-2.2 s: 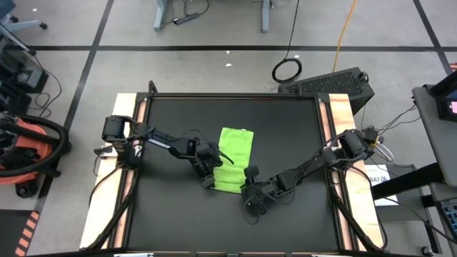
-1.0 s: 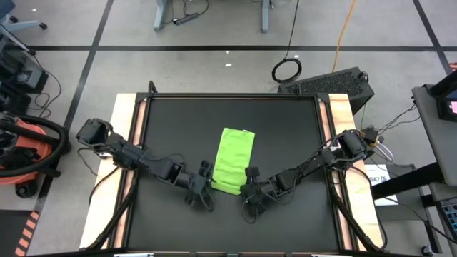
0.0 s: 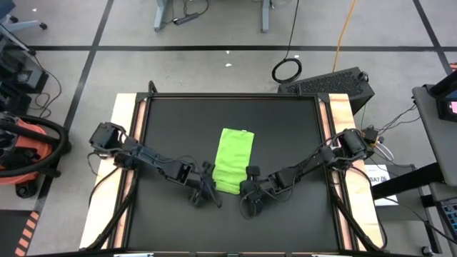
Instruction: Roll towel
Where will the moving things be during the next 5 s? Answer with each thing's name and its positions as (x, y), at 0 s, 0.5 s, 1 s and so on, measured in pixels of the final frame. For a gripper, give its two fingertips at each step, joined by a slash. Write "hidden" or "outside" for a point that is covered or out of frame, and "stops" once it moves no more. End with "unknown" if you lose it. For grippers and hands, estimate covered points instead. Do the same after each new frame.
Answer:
right gripper: (240, 187)/(241, 190) (241, 189)/(242, 192) (243, 191)/(244, 194) (243, 189)/(244, 192) (242, 185)/(243, 188) (242, 184)/(244, 187) (248, 182)/(251, 189) (253, 180)/(256, 190) (248, 183)/(250, 194) (243, 182)/(245, 191) (243, 183)/(244, 188)

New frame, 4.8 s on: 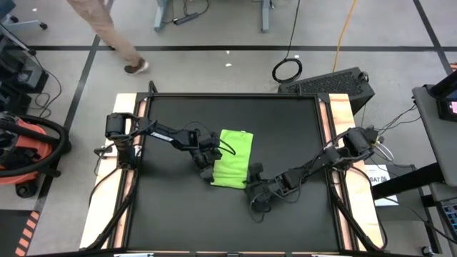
lime green towel: (232, 159) (229, 158) (231, 161) (233, 164) (234, 165) (235, 165) (233, 167) (228, 170) stops
left gripper: (214, 180)/(212, 182) (212, 181)/(211, 183) (214, 178)/(211, 185) (216, 176)/(212, 186) (215, 179)/(213, 186) (215, 182)/(213, 186) (214, 185)/(213, 188) (212, 190)/(211, 192) stops
right gripper: (243, 182)/(245, 189) (241, 183)/(242, 186) (241, 186)/(242, 189) (241, 188)/(242, 191) (242, 190)/(242, 192) (242, 191)/(243, 194) (243, 189)/(245, 194) (247, 182)/(249, 193) (246, 186)/(251, 198) (242, 190)/(245, 201) (243, 185)/(245, 195)

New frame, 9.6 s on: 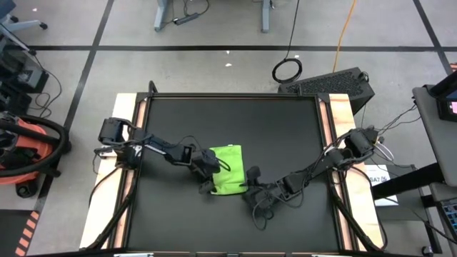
left gripper: (216, 190)/(214, 192) (216, 185)/(215, 190) (217, 180)/(215, 188) (217, 178)/(215, 188) (215, 181)/(214, 191) (214, 184)/(212, 194) (215, 188)/(213, 194) (216, 191)/(214, 194) (216, 192)/(214, 195) (216, 192)/(214, 195) (216, 188)/(215, 191)
right gripper: (240, 185)/(243, 196) (239, 187)/(241, 195) (238, 189)/(239, 193) (238, 189)/(239, 192) (238, 188)/(239, 191) (238, 187)/(239, 189) (238, 186)/(239, 189) (237, 179)/(238, 184) (233, 163)/(233, 172) (224, 162)/(225, 168) (229, 161)/(231, 166)

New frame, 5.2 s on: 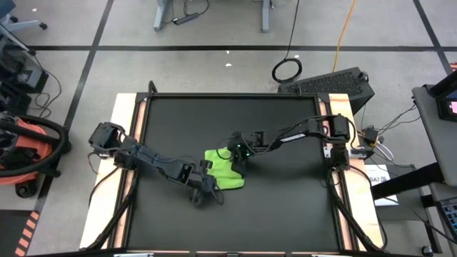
left gripper: (216, 185)/(215, 188) (216, 185)/(214, 188) (213, 185)/(211, 188) (209, 184)/(208, 186) (207, 182)/(206, 184) (207, 180)/(205, 183) (208, 176)/(207, 183) (208, 173)/(206, 182) (208, 173)/(205, 182) (212, 177)/(210, 183) (213, 181)/(211, 184)
right gripper: (230, 159)/(232, 163) (230, 157)/(234, 162) (235, 169)/(239, 177) (237, 177)/(241, 186) (234, 178)/(237, 189) (232, 178)/(234, 189) (233, 179)/(234, 185) (233, 180)/(234, 184) (233, 182)/(234, 185) (235, 183)/(236, 186) (239, 184)/(240, 189)

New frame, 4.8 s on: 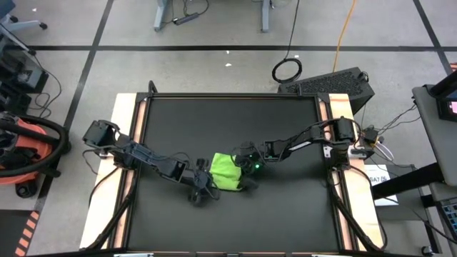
left gripper: (213, 181)/(211, 183) (212, 182)/(210, 184) (212, 182)/(210, 184) (212, 181)/(210, 183) (213, 177)/(210, 183) (216, 174)/(212, 183) (216, 177)/(214, 180) (215, 177)/(213, 180) (214, 176)/(212, 178) (213, 175)/(211, 177) (213, 171)/(206, 172)
right gripper: (238, 186)/(239, 188) (240, 181)/(243, 189) (239, 179)/(243, 191) (236, 181)/(238, 191) (236, 182)/(236, 187) (237, 182)/(238, 185) (238, 180)/(239, 183) (242, 175)/(244, 182) (241, 171)/(244, 182) (236, 173)/(238, 181) (237, 176)/(238, 180)

